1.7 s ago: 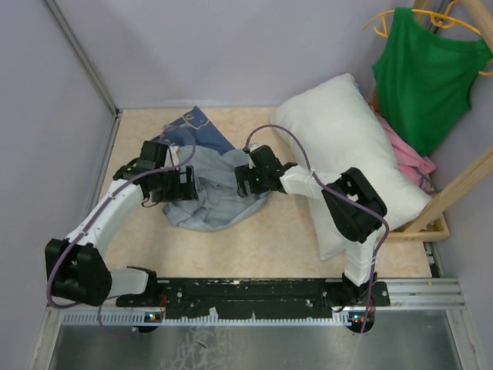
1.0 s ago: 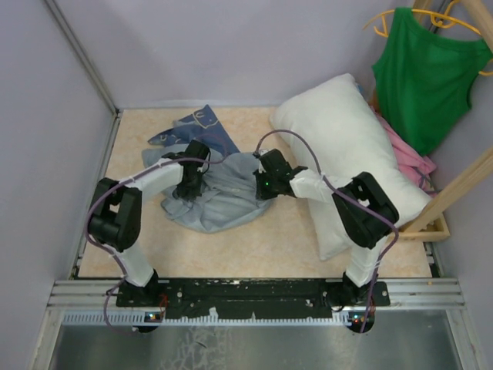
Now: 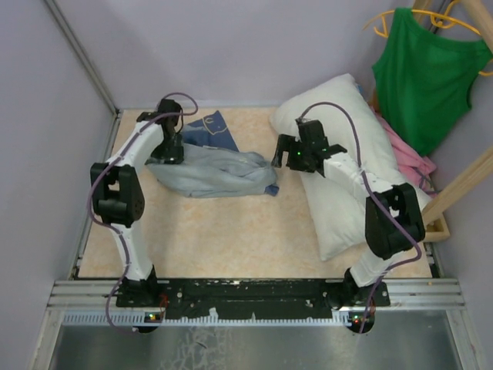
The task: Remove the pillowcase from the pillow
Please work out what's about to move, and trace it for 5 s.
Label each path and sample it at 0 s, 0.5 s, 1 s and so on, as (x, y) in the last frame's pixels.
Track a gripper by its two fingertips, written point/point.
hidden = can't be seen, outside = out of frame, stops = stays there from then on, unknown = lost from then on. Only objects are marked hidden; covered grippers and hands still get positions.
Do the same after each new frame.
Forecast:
blue pillowcase: (213, 163) (213, 162) (212, 162) (212, 162) (212, 161) (211, 161) (210, 161) (213, 162) (213, 162) (210, 130) (203, 129)
robot's left gripper: (148, 164)/(173, 165) (162, 164)/(189, 163) (145, 195)/(164, 180) (157, 192)/(171, 176) (163, 180)/(173, 163) (160, 163)/(169, 146) (137, 153)/(152, 138) (140, 174)/(157, 160) (161, 161)/(175, 149) (158, 116)/(158, 116) (124, 100)/(124, 100)
robot's right gripper: (272, 163)/(294, 167) (219, 158)/(234, 147) (270, 181)/(290, 182) (265, 173)/(281, 182) (259, 172)/(272, 182) (254, 159)/(264, 170) (255, 144)/(256, 156) (257, 140)/(269, 151) (262, 172)/(281, 181) (273, 148)/(273, 148) (267, 119)/(268, 119)

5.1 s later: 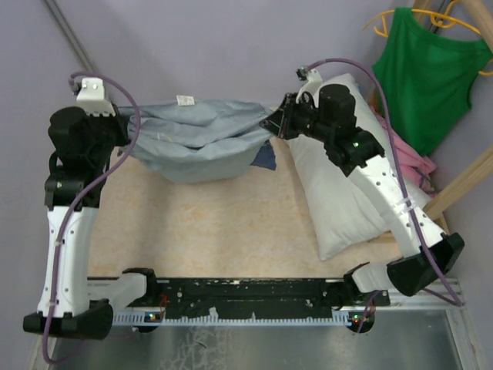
blue pillowcase: (201, 140) (213, 173) (222, 195) (225, 200) (229, 205) (235, 206) (238, 206) (239, 207) (239, 210) (241, 207) (244, 203)
robot's left gripper: (125, 117)/(125, 117) (147, 164)/(172, 163) (162, 191)/(182, 182) (190, 219)/(194, 215) (201, 227)/(201, 227) (201, 227)/(201, 227) (203, 228)/(203, 228) (203, 228)/(203, 228) (202, 231)/(202, 231) (204, 233)/(204, 233) (201, 222)/(201, 222)
robot's right gripper: (263, 122)/(264, 121) (273, 155)/(293, 165) (206, 167)/(225, 150) (200, 186)/(213, 168) (199, 187)/(211, 168) (220, 179)/(237, 164) (255, 151)/(277, 144) (196, 184)/(205, 167) (195, 185)/(201, 172) (190, 158)/(190, 158) (219, 137)/(219, 137)

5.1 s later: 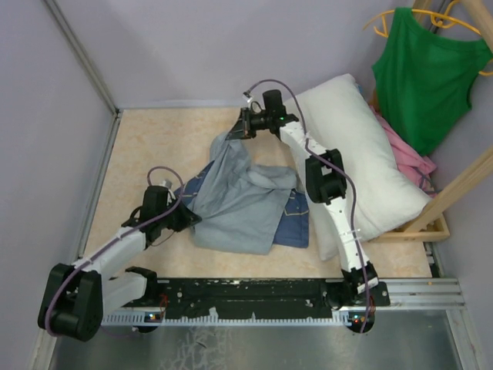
blue pillowcase: (245, 203) (246, 207) (246, 207) (246, 207) (246, 207) (246, 207) (246, 206) (245, 205) (245, 205) (244, 204) (233, 195)
robot's left gripper: (200, 221)/(200, 221) (183, 194)/(204, 184) (196, 187)/(215, 178) (180, 194)/(193, 179) (186, 186)/(196, 172) (191, 187)/(198, 175) (184, 152)/(184, 152) (180, 182)/(189, 168) (188, 194)/(195, 178) (195, 183)/(197, 176) (183, 150)/(183, 150)
robot's right gripper: (226, 138)/(226, 138) (233, 150)/(233, 150) (224, 158)/(224, 158) (224, 158)/(224, 158) (224, 158)/(224, 158) (224, 158)/(224, 158) (223, 154)/(223, 154) (221, 150)/(221, 150) stops

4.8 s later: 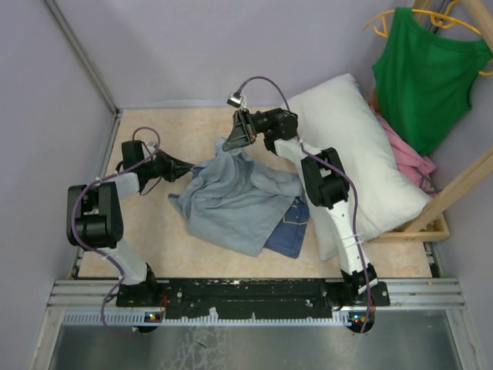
blue pillowcase: (243, 203) (221, 184) (172, 145) (164, 130) (171, 141) (175, 162) (176, 163) (178, 163) (180, 163) (188, 165) (198, 158)
robot's left gripper: (195, 166)/(195, 166) (164, 137)/(164, 137) (125, 61)/(125, 61) (163, 46)/(163, 46) (147, 52)/(147, 52) (161, 118)/(161, 118) (164, 130)/(164, 130) (165, 121)/(165, 121) (174, 92)/(174, 92) (174, 121)/(174, 121) (172, 85)/(172, 85)
robot's right gripper: (221, 150)/(221, 150) (219, 143)/(219, 143) (195, 134)/(195, 134) (180, 173)/(192, 154) (251, 107)/(264, 103) (231, 146)/(244, 141) (212, 178)/(217, 168) (206, 175)/(206, 175) (219, 140)/(224, 119) (191, 171)/(182, 161) (216, 120)/(216, 120)

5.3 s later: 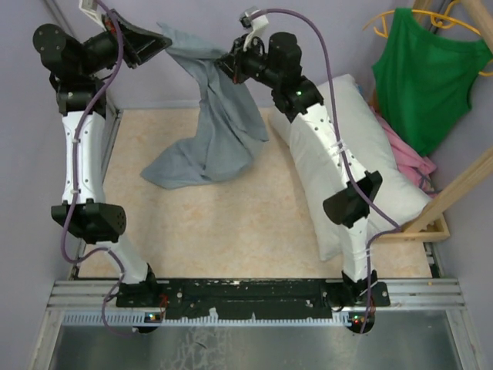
blue pillowcase: (213, 125) (204, 148) (210, 158) (212, 162) (235, 143) (233, 167) (229, 192) stops
robot's left gripper: (171, 39)/(171, 39) (154, 115)/(154, 115) (148, 155)/(148, 155) (155, 167)/(155, 167) (128, 109)/(128, 109) (131, 156)/(131, 156) (134, 157)/(134, 157) (140, 162)/(140, 162) (140, 164)/(140, 164) stops
robot's right gripper: (214, 63)/(214, 63) (203, 184)/(222, 166) (212, 105)/(234, 100) (243, 147)/(245, 147) (269, 132)/(275, 132) (277, 167)/(302, 165) (257, 185)/(274, 174) (260, 222)/(275, 221) (254, 214)/(268, 215) (243, 212)/(257, 209) (247, 212)/(264, 212)

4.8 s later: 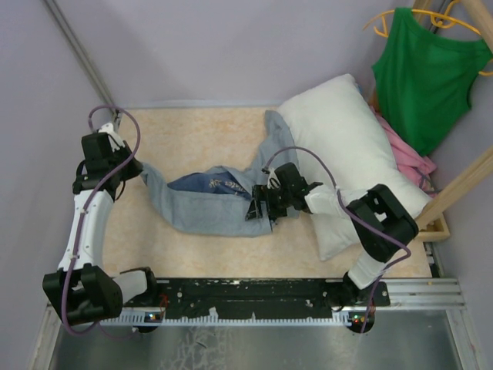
blue pillowcase: (229, 192) (229, 192) (230, 191) (230, 191) (231, 178) (216, 141) (195, 125) (163, 187) (150, 216) (167, 211) (168, 214)
robot's left gripper: (141, 165)/(141, 165) (142, 166)/(142, 166) (142, 168)/(142, 168) (143, 168)/(143, 168) (140, 162)/(140, 162) (73, 44)/(73, 44) outside outside (127, 83)/(127, 83) (153, 106)/(153, 106) (152, 114)/(152, 114)
robot's right gripper: (246, 217)/(263, 216) (240, 201)/(255, 202) (241, 200)/(247, 201) (247, 199)/(249, 199) (255, 182)/(255, 182) (288, 40)/(288, 39) (459, 84)/(459, 84) (467, 46)/(467, 46) (218, 181)/(238, 160) (202, 191)/(219, 180) (222, 221)/(239, 207)

